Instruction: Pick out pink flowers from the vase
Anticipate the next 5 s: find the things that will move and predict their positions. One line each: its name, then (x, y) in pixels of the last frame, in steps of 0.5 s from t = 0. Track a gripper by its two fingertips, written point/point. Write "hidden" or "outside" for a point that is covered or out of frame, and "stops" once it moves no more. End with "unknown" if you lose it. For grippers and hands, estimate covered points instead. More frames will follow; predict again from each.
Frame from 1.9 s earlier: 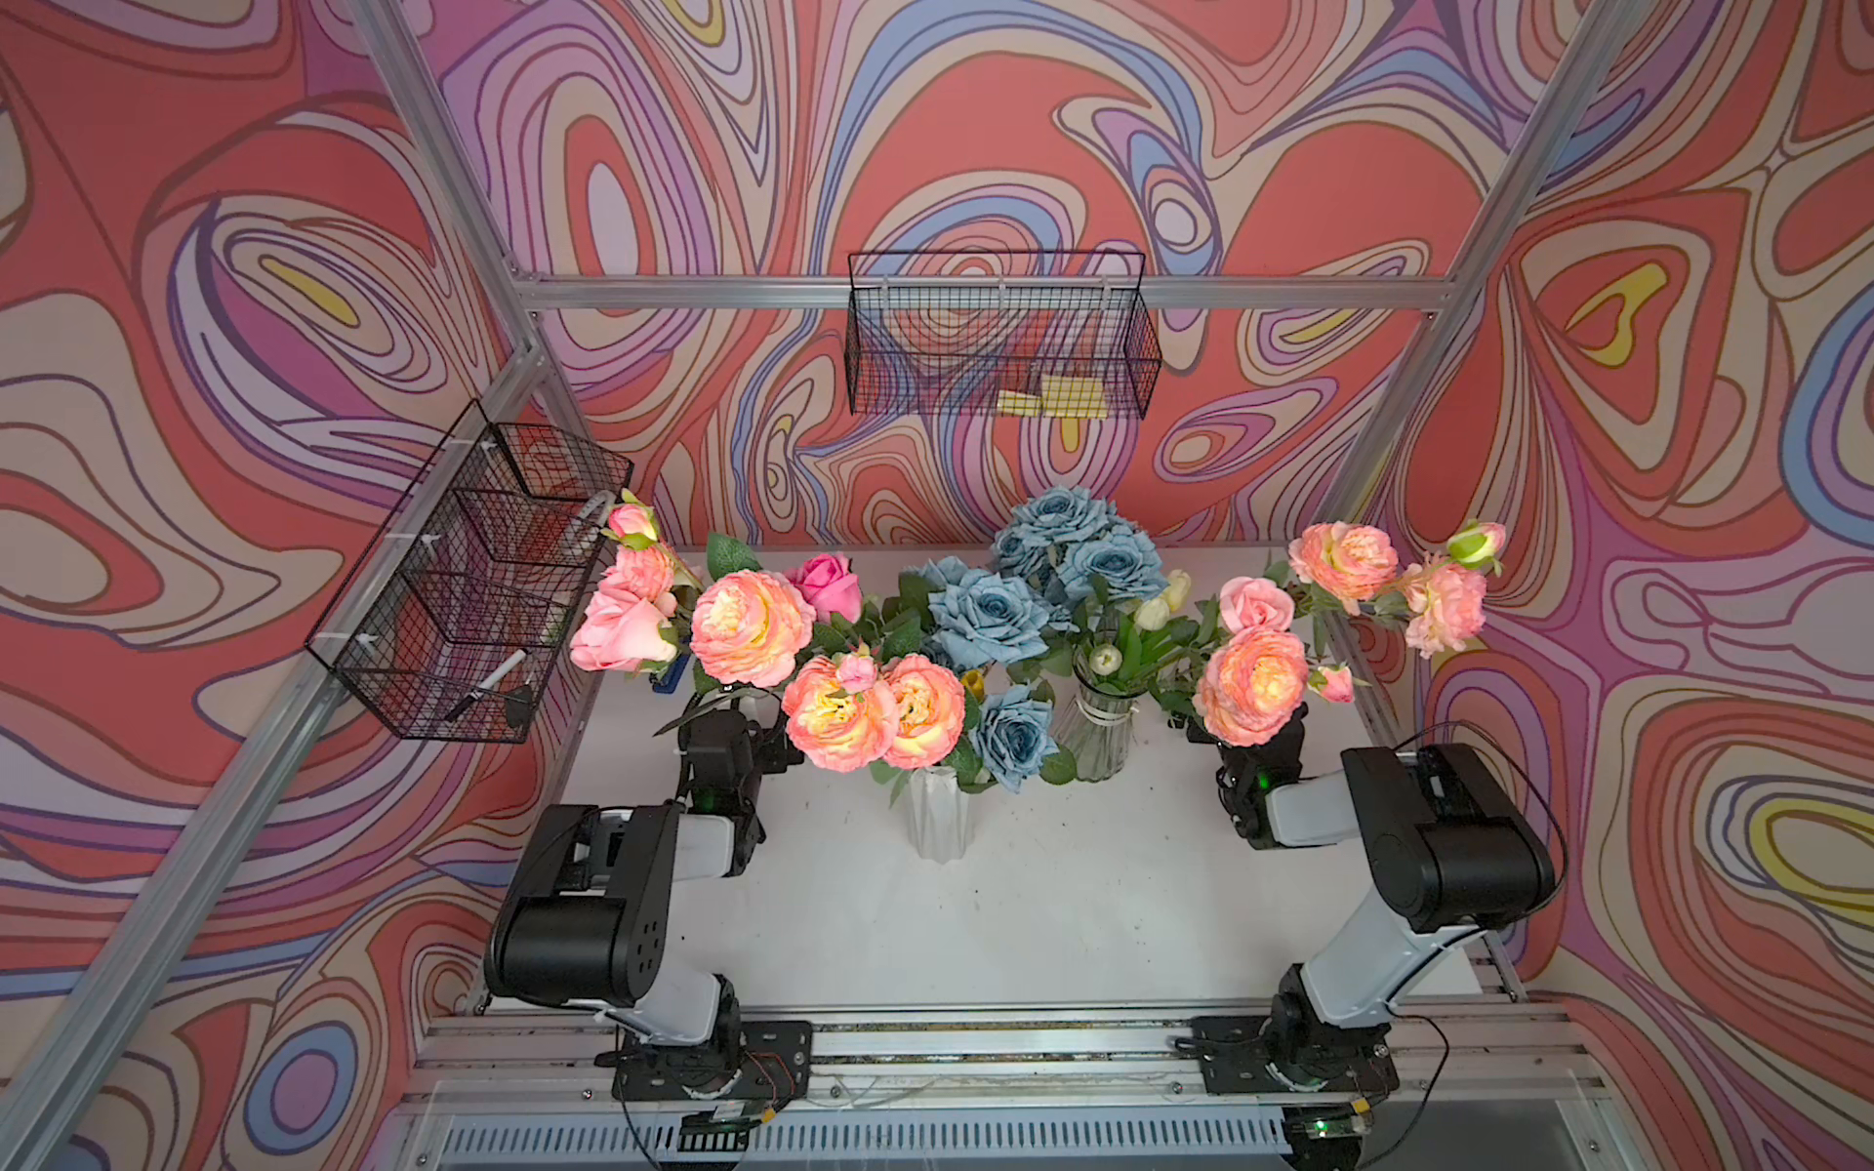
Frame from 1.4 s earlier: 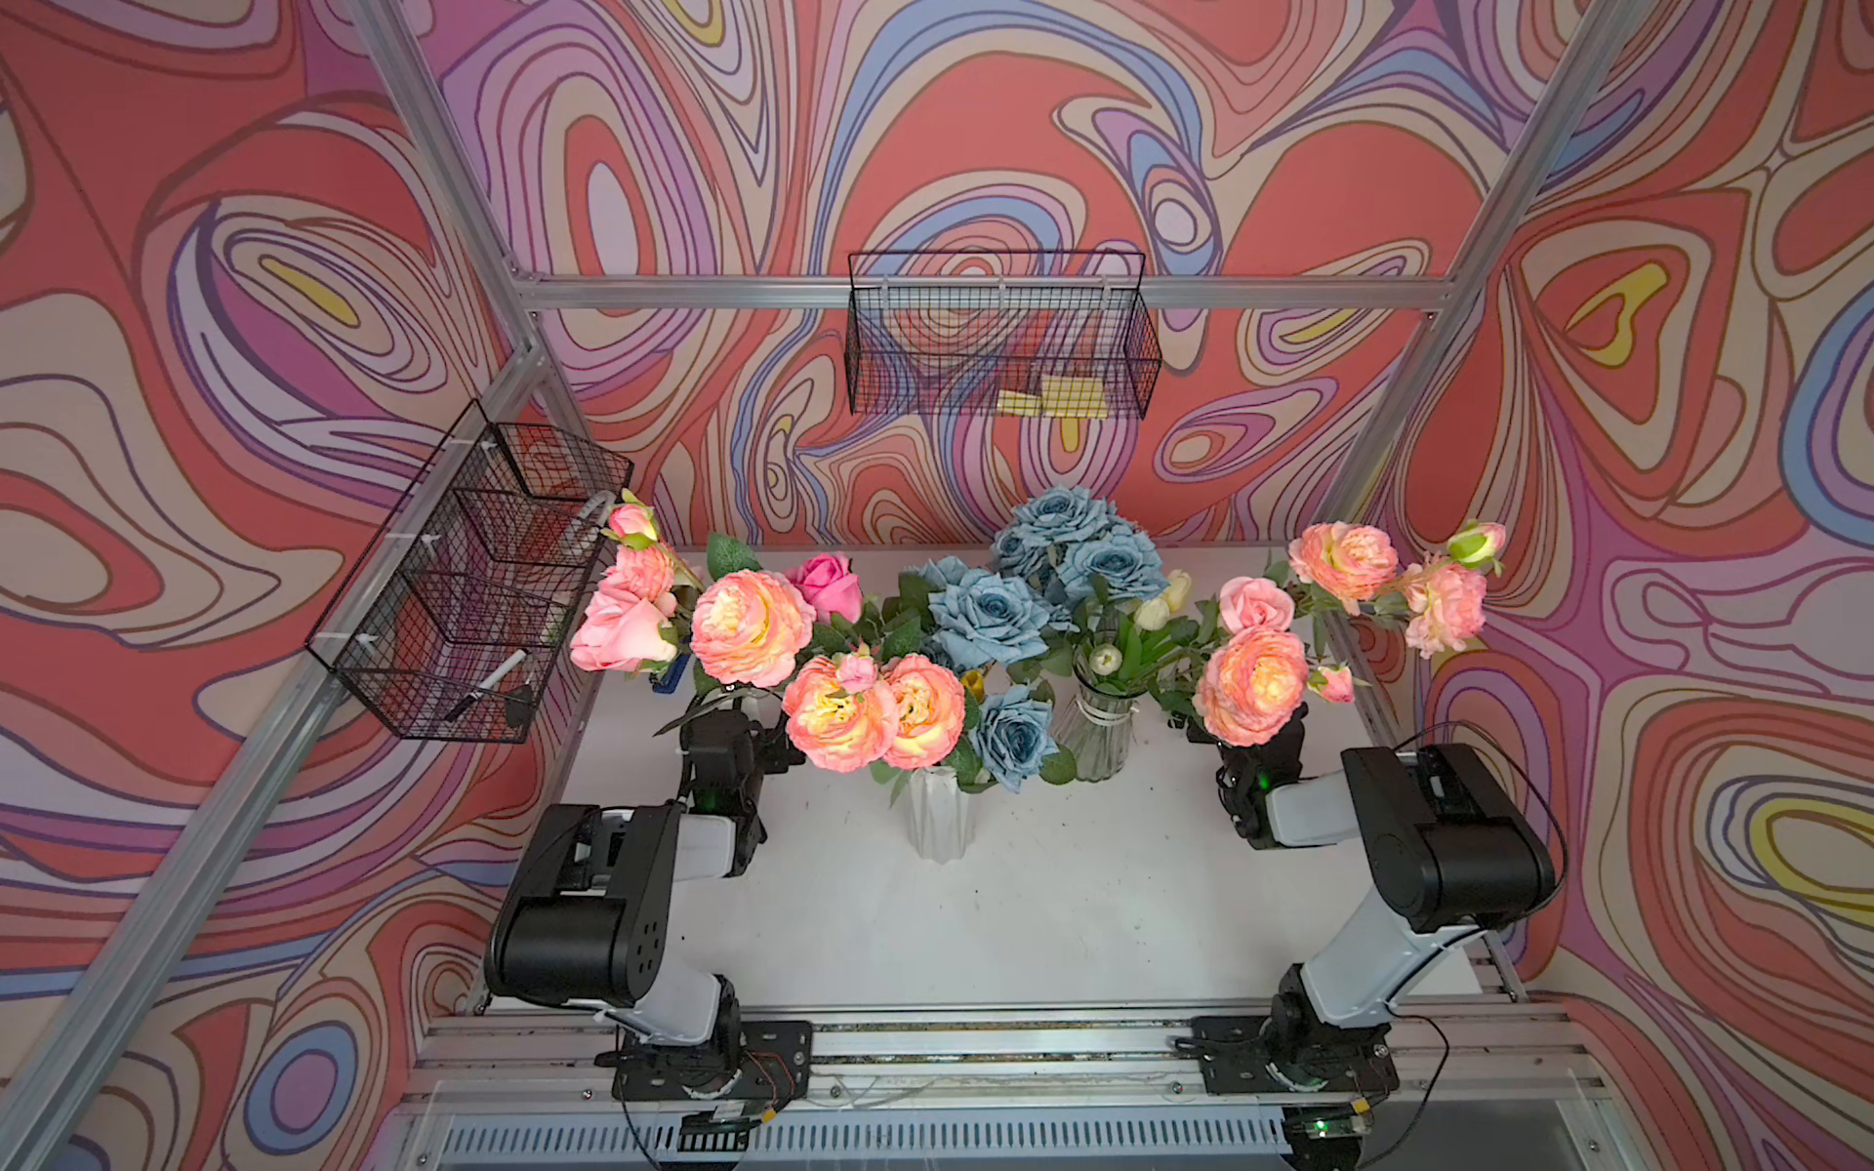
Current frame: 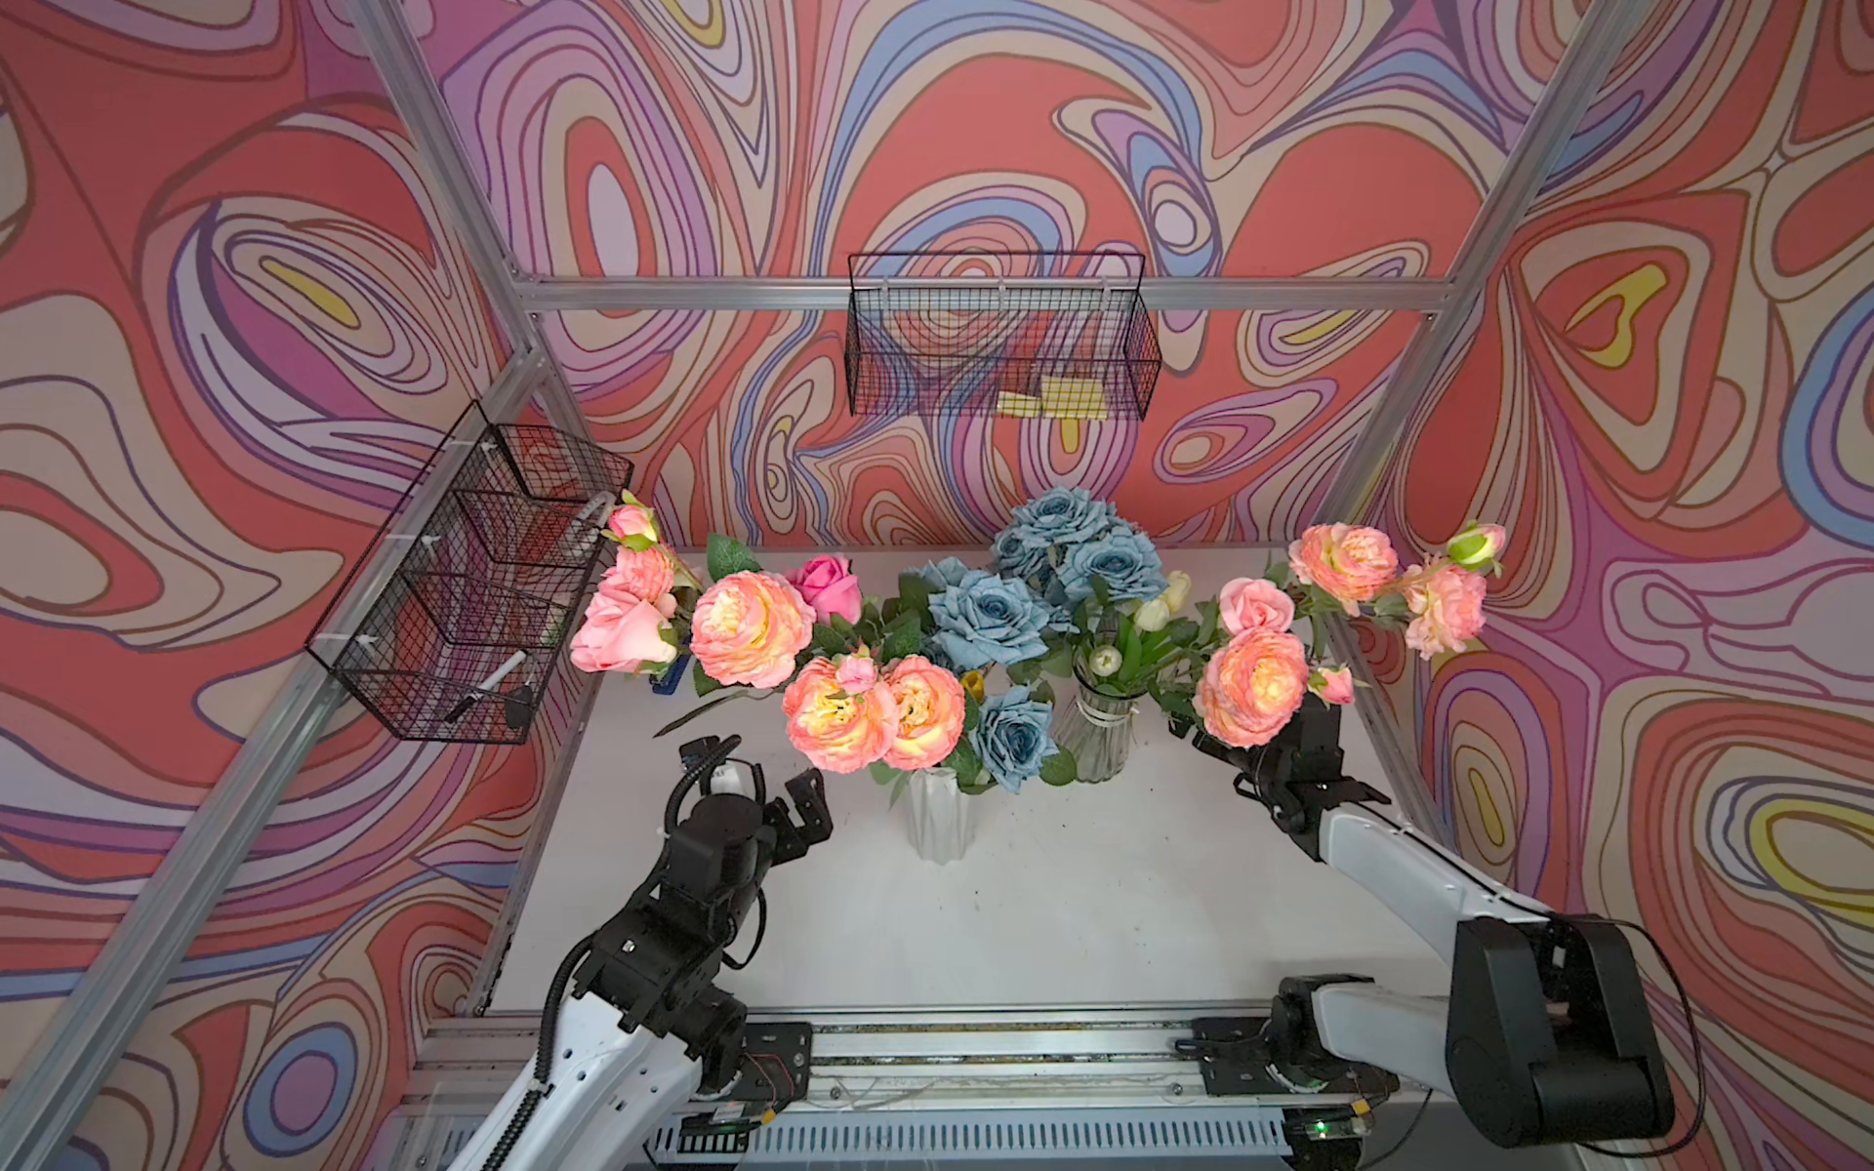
robot's left gripper: (746, 798)/(817, 773) (856, 809)/(928, 842) (881, 771)/(957, 815) (901, 755)/(980, 796) (911, 736)/(994, 773) (914, 725)/(998, 756) stops
robot's right gripper: (1168, 693)/(1223, 718) (1128, 737)/(1183, 745) (1101, 757)/(1163, 753) (1114, 761)/(1177, 763) (1081, 791)/(1147, 787) (1088, 791)/(1159, 784) (1096, 803)/(1163, 790) (1056, 814)/(1130, 791) (1072, 771)/(1155, 760) (1076, 748)/(1156, 739) (1058, 713)/(1137, 708)

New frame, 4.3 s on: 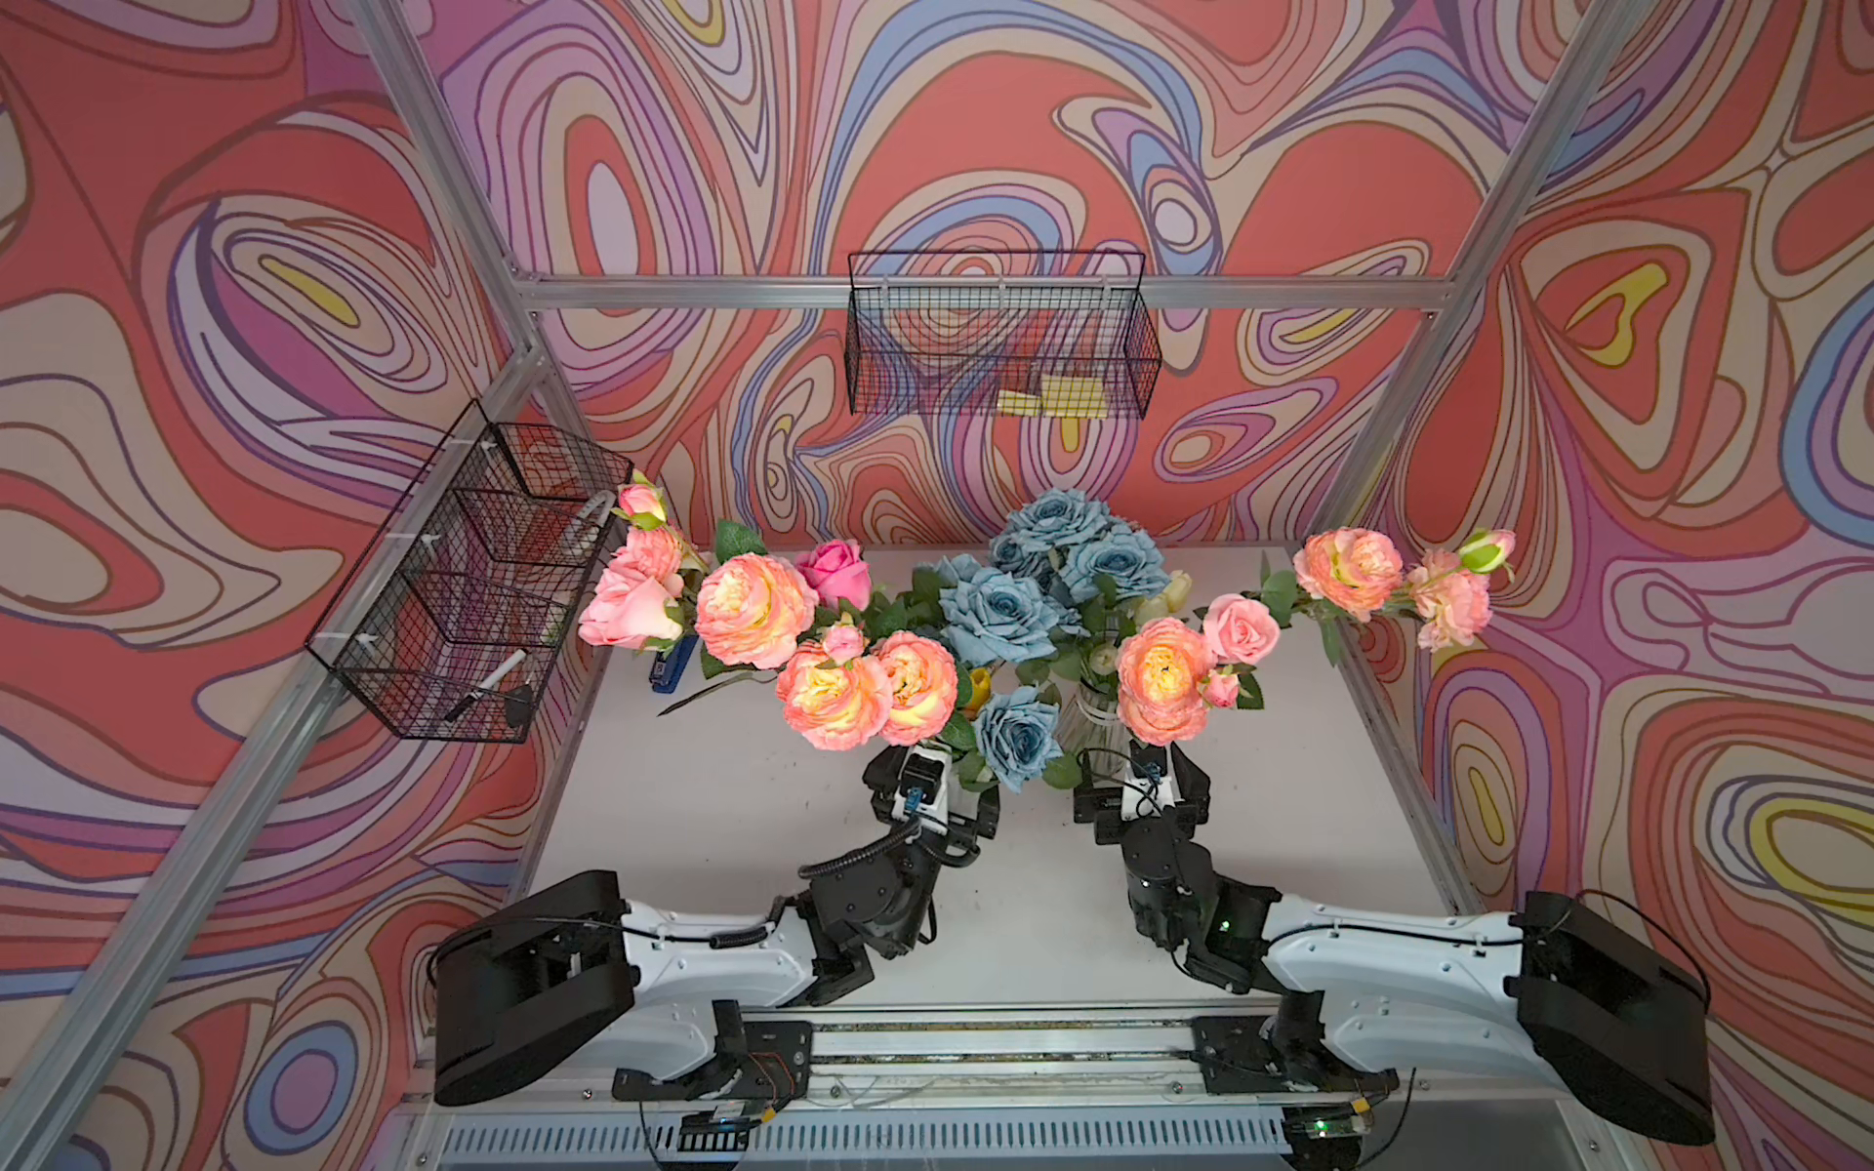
white ribbed vase with flowers: (940, 796) (938, 796) (937, 796) (940, 793) (943, 787) (937, 770) (921, 747) (899, 683) (919, 620) (922, 608) (874, 616)
clear glass vase with flowers: (1098, 729) (1098, 729) (1098, 729) (1104, 723) (1101, 717) (1101, 706) (1101, 695) (1096, 676) (1098, 658) (1101, 642) (1072, 632)
peach-pink peony stem: (747, 612) (740, 614) (742, 615) (755, 612) (767, 591) (755, 577) (735, 561) (707, 508) (738, 455) (750, 441) (697, 453)
light pink rose stem: (682, 632) (678, 637) (681, 638) (694, 632) (706, 609) (700, 591) (682, 576) (662, 533) (704, 476) (718, 460) (660, 479)
robot's left gripper: (919, 722)/(998, 748) (919, 730)/(997, 754) (921, 730)/(990, 751) (925, 731)/(984, 749) (927, 726)/(983, 742) (920, 718)/(976, 732) (903, 698)/(958, 709) (876, 647)/(929, 650) (897, 586)/(945, 586) (904, 572)/(952, 574) (845, 575)/(893, 572)
robot's right gripper: (1087, 752)/(1169, 746) (1055, 732)/(1133, 722) (1066, 690)/(1146, 692) (1081, 671)/(1157, 679) (1085, 670)/(1138, 674) (1087, 661)/(1137, 666) (1088, 648)/(1137, 654) (1082, 632)/(1130, 638) (1087, 614)/(1134, 622) (1097, 603)/(1143, 611) (1067, 587)/(1111, 594)

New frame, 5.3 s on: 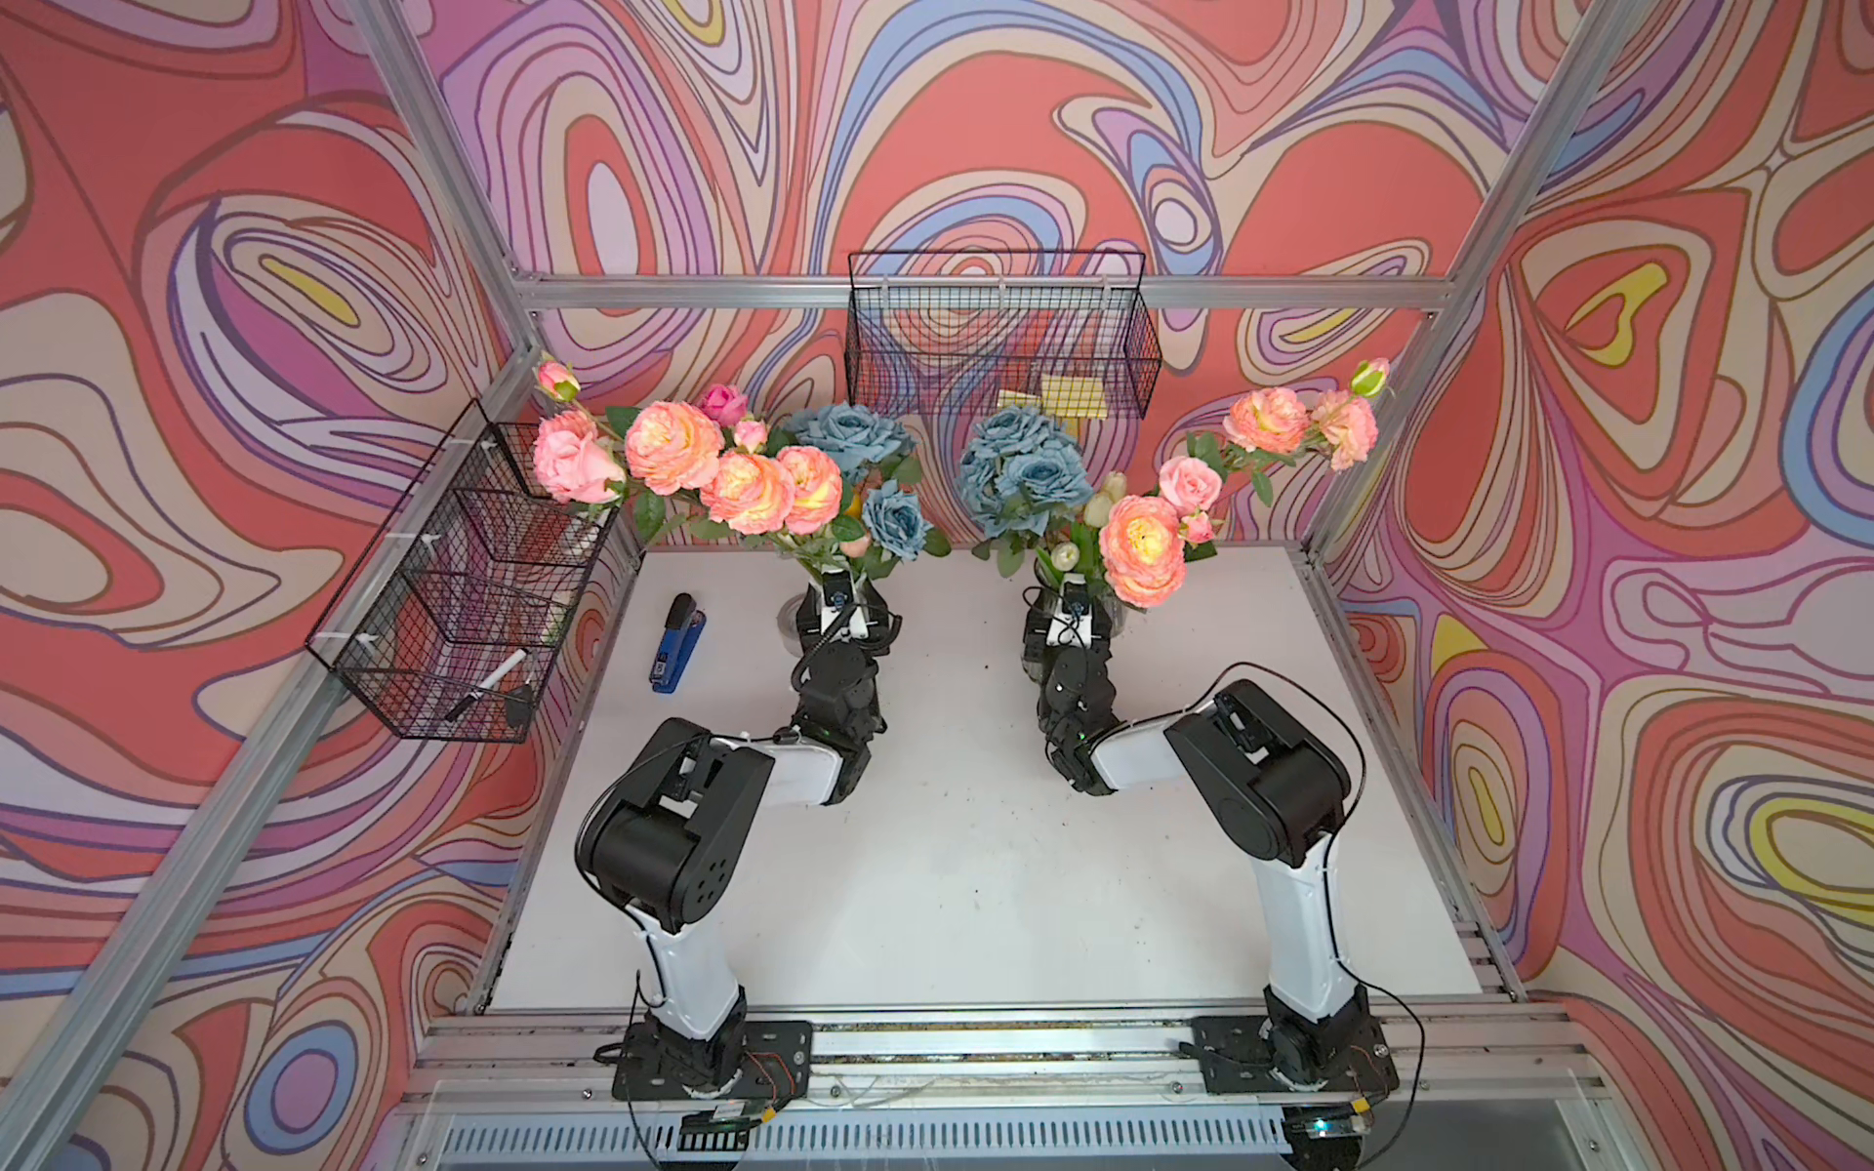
white ribbed vase with flowers: (849, 621) (829, 629) (823, 647) stops
peach-pink peony stem: (668, 460) (644, 465) (638, 474) (632, 480) stops
light pink rose stem: (629, 489) (603, 498) (597, 506) (591, 515) stops
robot's left gripper: (815, 581)/(863, 575) (792, 590)/(841, 582) (750, 606)/(828, 585) (770, 657)/(850, 640) (772, 676)/(832, 667) (761, 659)/(823, 652) (700, 624)/(771, 610) (754, 597)/(803, 599) (747, 593)/(784, 594) (765, 568)/(792, 570) (771, 567)/(774, 567)
robot's right gripper: (1043, 587)/(1088, 591) (1005, 589)/(1053, 590) (986, 595)/(1055, 591) (995, 645)/(1065, 632) (1025, 731)/(1056, 721) (1005, 747)/(1029, 737) (1011, 754)/(1034, 744) stops

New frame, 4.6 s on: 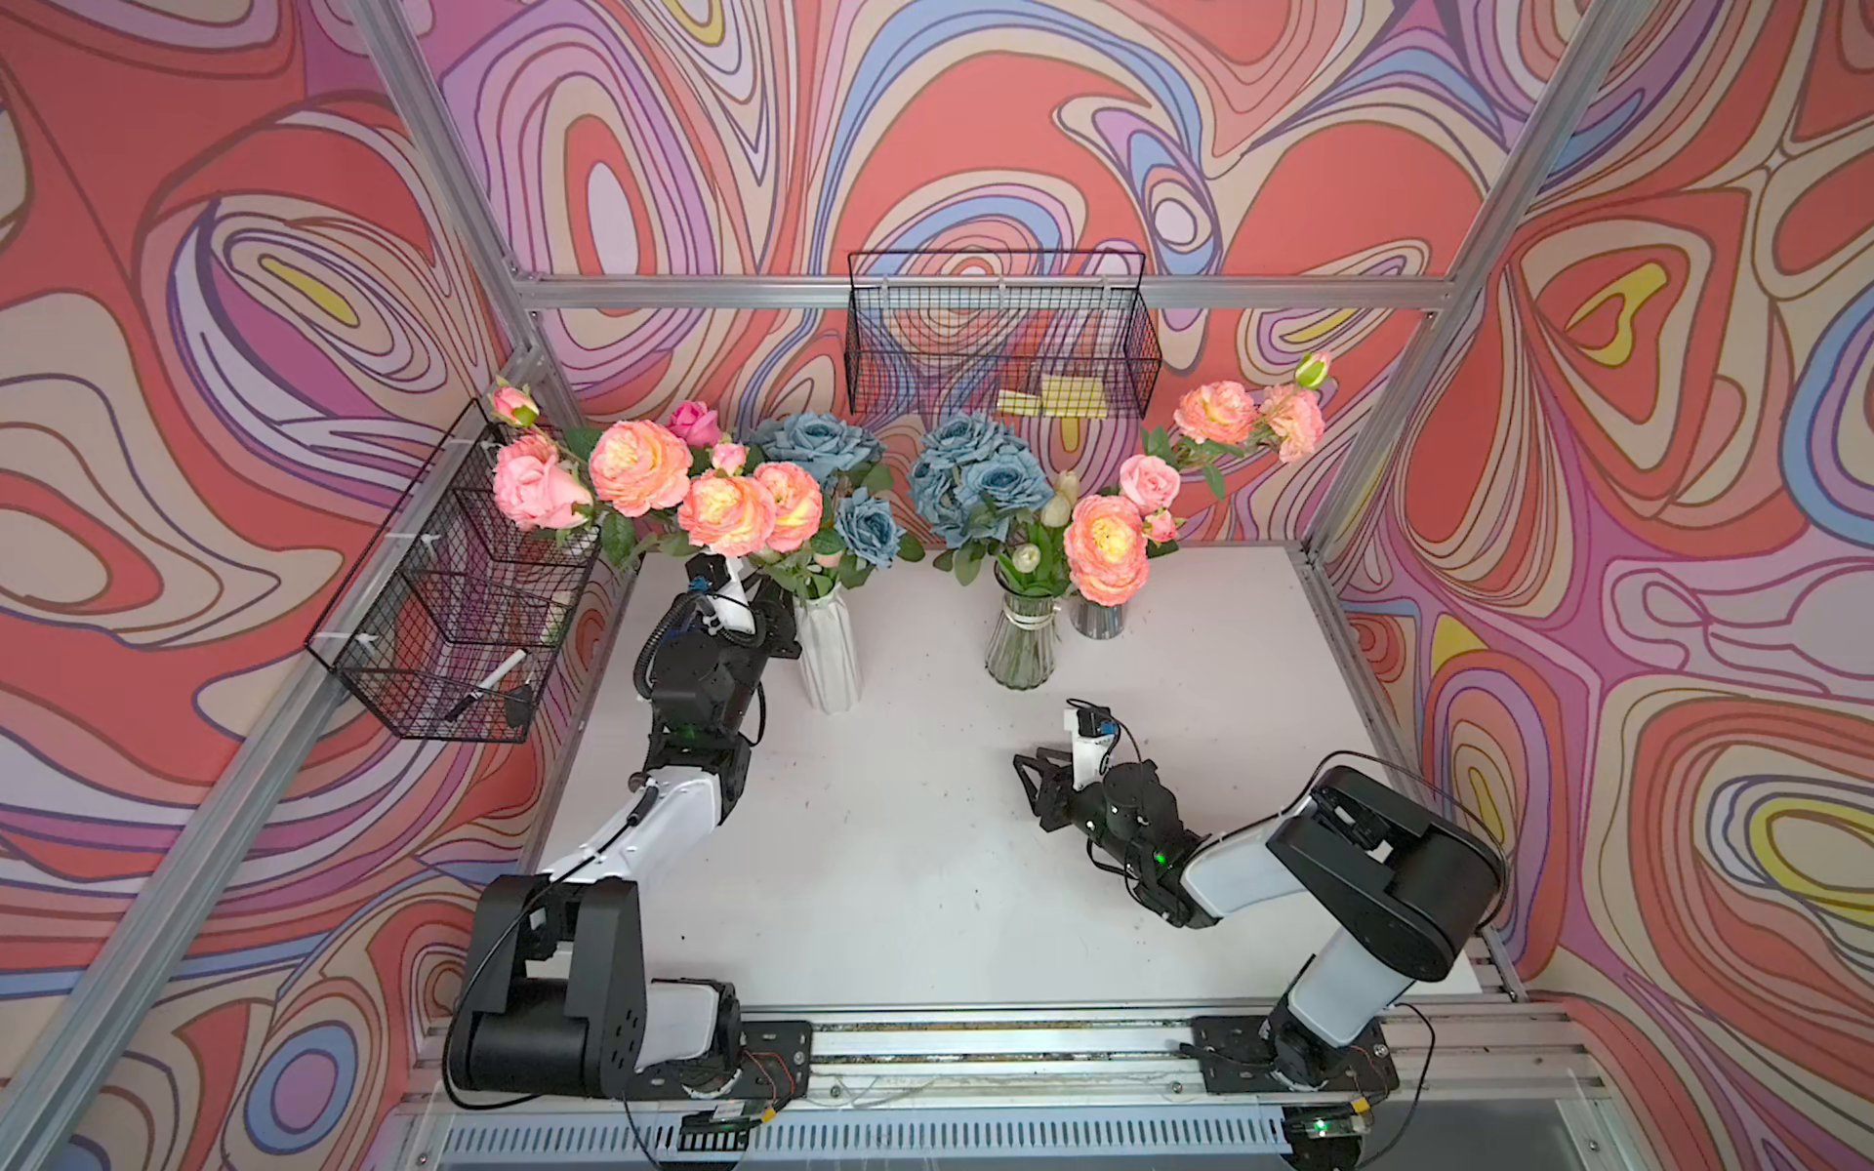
peach-pink peony stem: (632, 480) (618, 482) (602, 473) (595, 477) (586, 457) (575, 445) (564, 435) (536, 478) (512, 480) (440, 478) (369, 476)
light pink rose stem: (591, 515) (579, 513) (561, 503) (559, 515) (569, 499) (549, 501) (526, 508) (503, 528) (497, 521) stops
robot's left gripper: (770, 567)/(790, 568) (767, 568)/(771, 568) (749, 570)/(753, 570) (733, 561)/(748, 560) (736, 544)/(738, 543) (728, 519)/(730, 519) (713, 508)/(737, 506) (718, 513)/(729, 512) (701, 478)/(708, 478) (665, 425)/(673, 425) (615, 377)/(623, 377)

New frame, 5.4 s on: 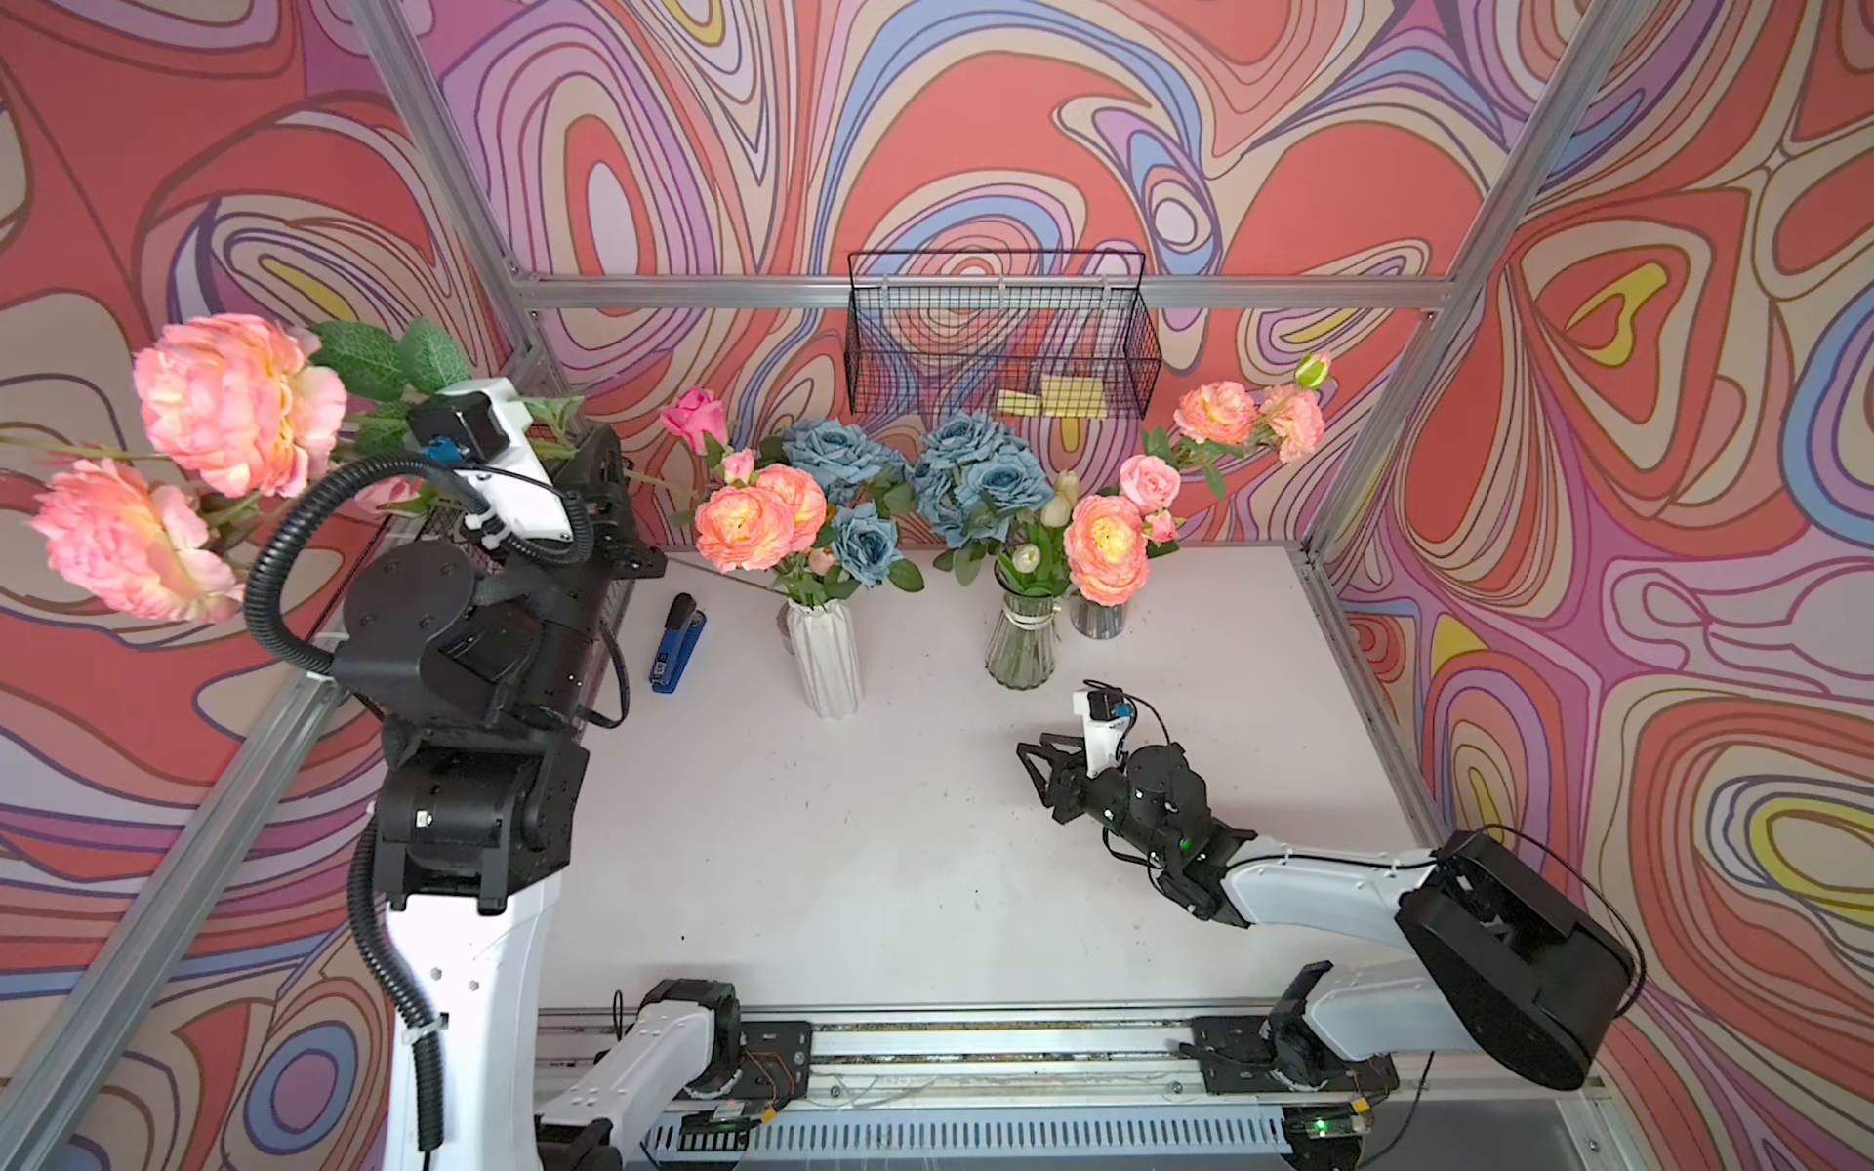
peach-pink peony stem: (308, 474) (263, 547) (372, 575) (539, 603) (615, 554) (768, 503) (877, 496) (910, 488) (999, 467) (1160, 424) (1283, 413)
robot's left gripper: (603, 431)/(611, 431) (572, 489)/(580, 489) (646, 567)/(654, 567) (786, 654)/(791, 657) (824, 599)/(827, 603) (968, 605)/(971, 610) (1008, 616)/(1010, 621) (1023, 622)/(1025, 627) (968, 610)/(1019, 676) (913, 672)/(980, 710) (869, 702)/(944, 723)
robot's right gripper: (1019, 747)/(1040, 739) (1002, 756)/(1027, 742) (991, 754)/(1016, 725) (996, 749)/(1016, 708) (1008, 728)/(1021, 678) (996, 674)/(1011, 634) (994, 664)/(1005, 633) (988, 662)/(989, 659) (1035, 637)/(1038, 634) (1154, 601)/(1157, 599) (1246, 589)/(1251, 589)

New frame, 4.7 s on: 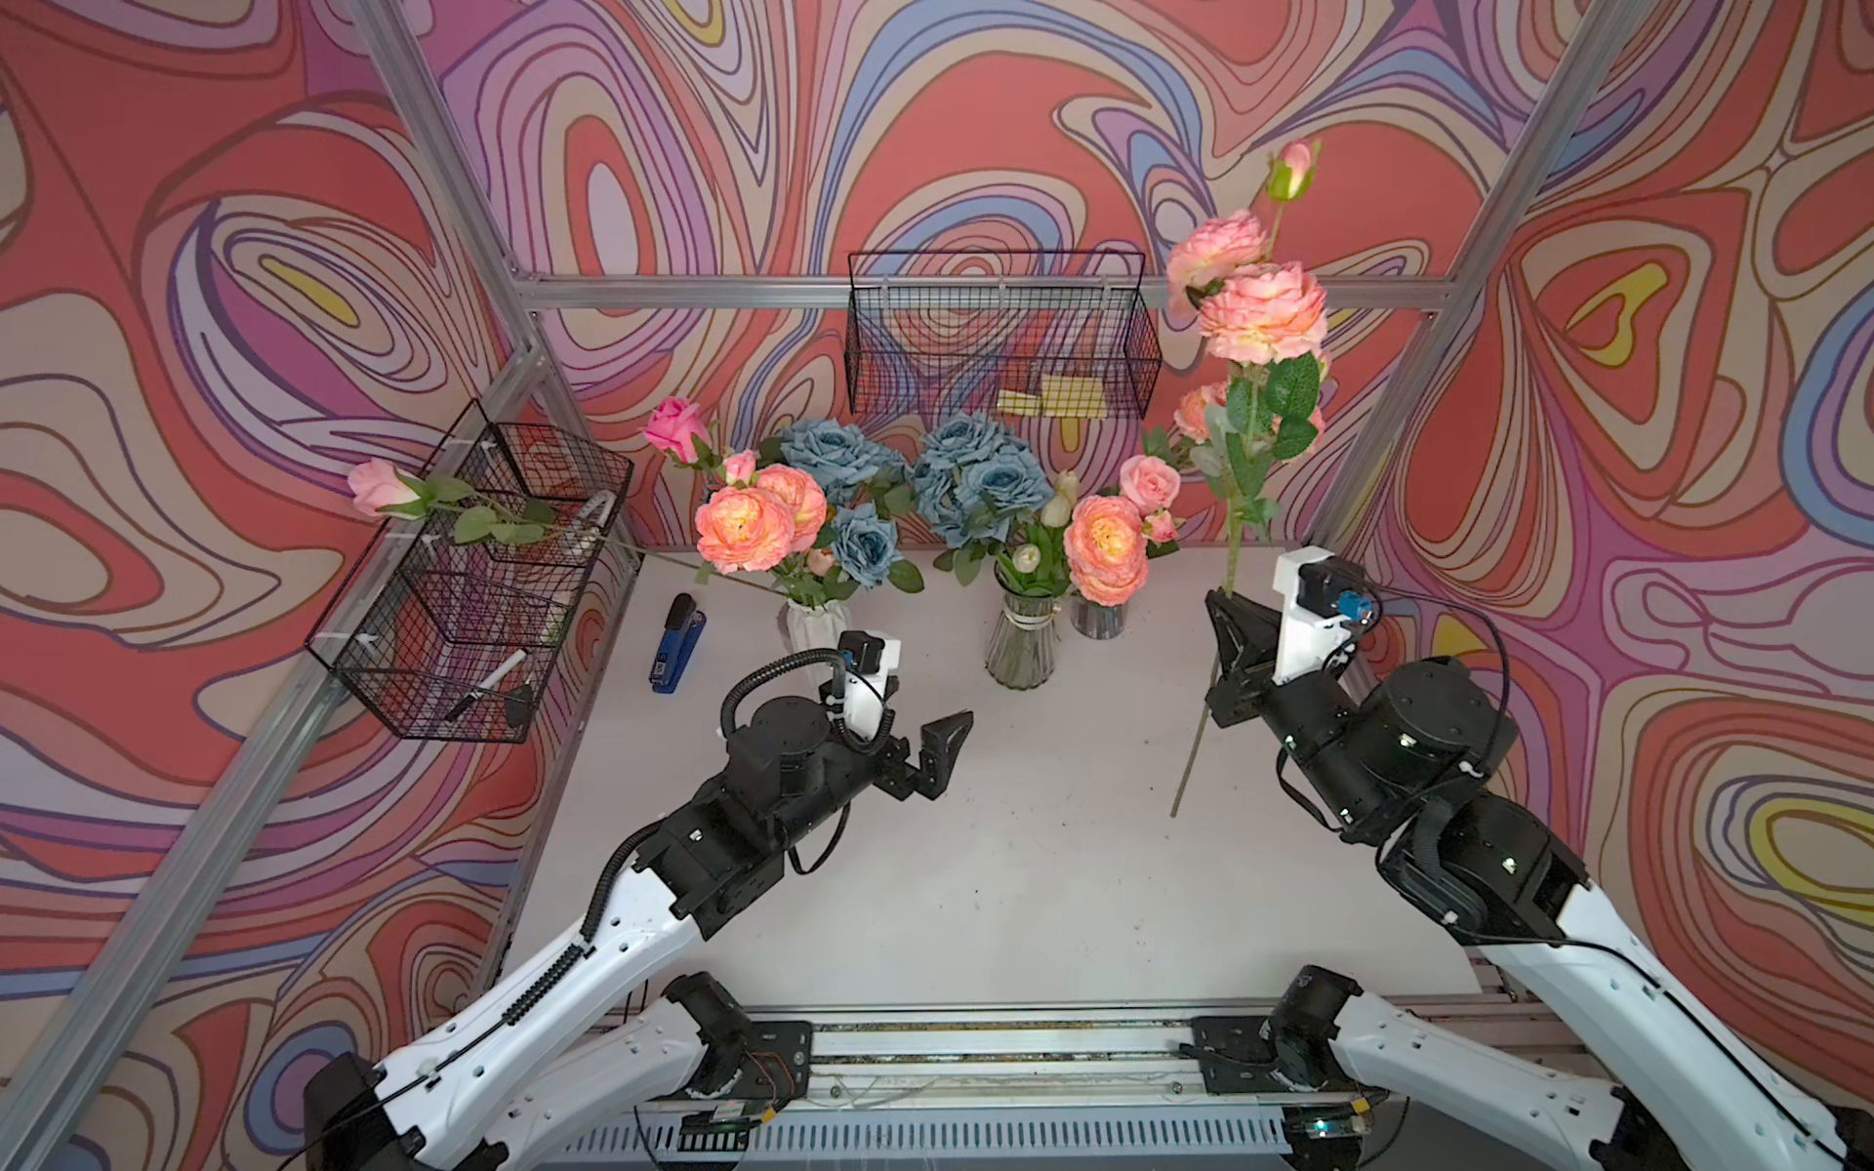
peach-pink peony stem: (1247, 404) (1306, 419) (1341, 450) (1367, 474) (1382, 468) (1313, 547) (1256, 612) (1215, 652) (1188, 673) stops
robot's left gripper: (897, 681)/(969, 715) (840, 704)/(919, 718) (809, 703)/(891, 707) (762, 702)/(844, 693) (736, 710)/(818, 695) (711, 685)/(788, 663) (677, 661)/(745, 633) (673, 629)/(732, 601) (672, 582)/(715, 561) (669, 555)/(691, 542) (676, 547)/(684, 542)
robot's right gripper: (1211, 595)/(1215, 593) (1275, 588)/(1280, 588) (1298, 579)/(1303, 579) (1329, 571)/(1333, 572) (1333, 569)/(1338, 570) (1291, 609)/(1295, 610) (1235, 667)/(1238, 668) (1202, 689)/(1205, 690) (1182, 699)/(1184, 700) stops

